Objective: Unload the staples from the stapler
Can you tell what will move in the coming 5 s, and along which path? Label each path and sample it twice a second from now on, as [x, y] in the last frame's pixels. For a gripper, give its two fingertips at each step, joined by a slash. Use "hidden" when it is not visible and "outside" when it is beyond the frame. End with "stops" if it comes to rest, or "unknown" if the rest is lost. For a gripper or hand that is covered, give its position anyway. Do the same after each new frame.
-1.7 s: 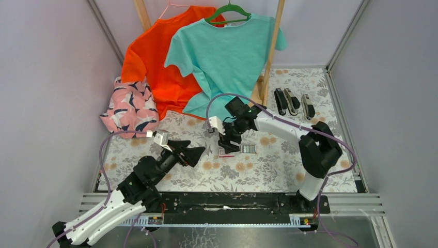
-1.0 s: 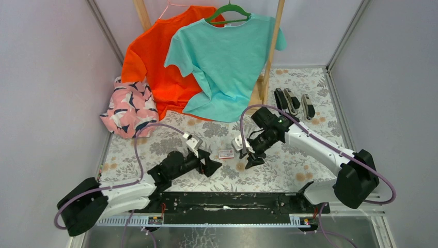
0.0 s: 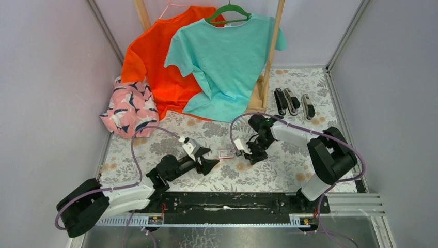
robot's left gripper: [210, 150]/[219, 160] [211, 151]/[221, 161] [210, 148]/[222, 161] [212, 150]/[223, 165] [215, 148]/[225, 164] [213, 148]/[223, 163] [213, 146]/[224, 161] [217, 145]/[225, 160] [219, 144]/[225, 159] [224, 148]/[227, 159] [225, 151]/[226, 159]
robot's right gripper: [251, 165]/[251, 164] [252, 159]/[252, 158] [254, 151]/[254, 150] [249, 153]/[248, 152] [251, 159]/[250, 157] [249, 157]/[249, 157] [247, 153]/[247, 153] [249, 156]/[248, 154] stops

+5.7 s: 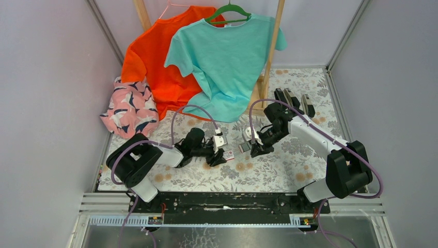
small tray of grey staples: [247, 146] [247, 146] [247, 146] [247, 146] [247, 146] [247, 146] [247, 146] [247, 148] [247, 149] [245, 151] [244, 154]
robot's right gripper: [252, 157]/[251, 155] [252, 157]/[251, 155] [253, 159]/[248, 144] [251, 156]/[244, 138] [252, 152]/[246, 136] [252, 155]/[245, 139] [251, 154]/[246, 142] [250, 154]/[247, 145] [249, 155]/[245, 147] [249, 156]/[245, 148] [247, 159]/[243, 152]

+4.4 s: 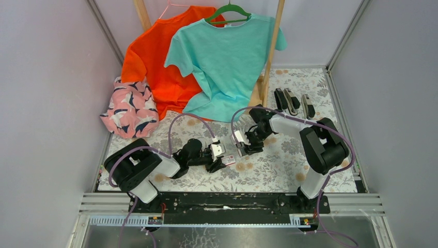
robot's right gripper: [249, 156]/[245, 147] [248, 158]/[244, 151] [247, 160]/[243, 153] stops

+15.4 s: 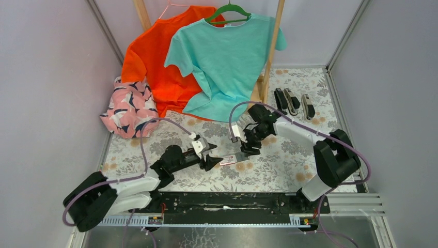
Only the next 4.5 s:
robot's left gripper: [217, 147]/[223, 159] [209, 140]/[220, 151] [210, 153]/[220, 156] [212, 159]/[217, 160] [214, 164]/[220, 164] [217, 163]/[222, 163] [218, 164]/[222, 164] stops
robot's right gripper: [245, 157]/[242, 145] [240, 146]/[240, 135] [247, 149]/[249, 143] [252, 152]/[252, 151] [252, 153]/[252, 152] [251, 153]/[252, 153] [252, 154]/[252, 153] [251, 157]/[251, 156] stops

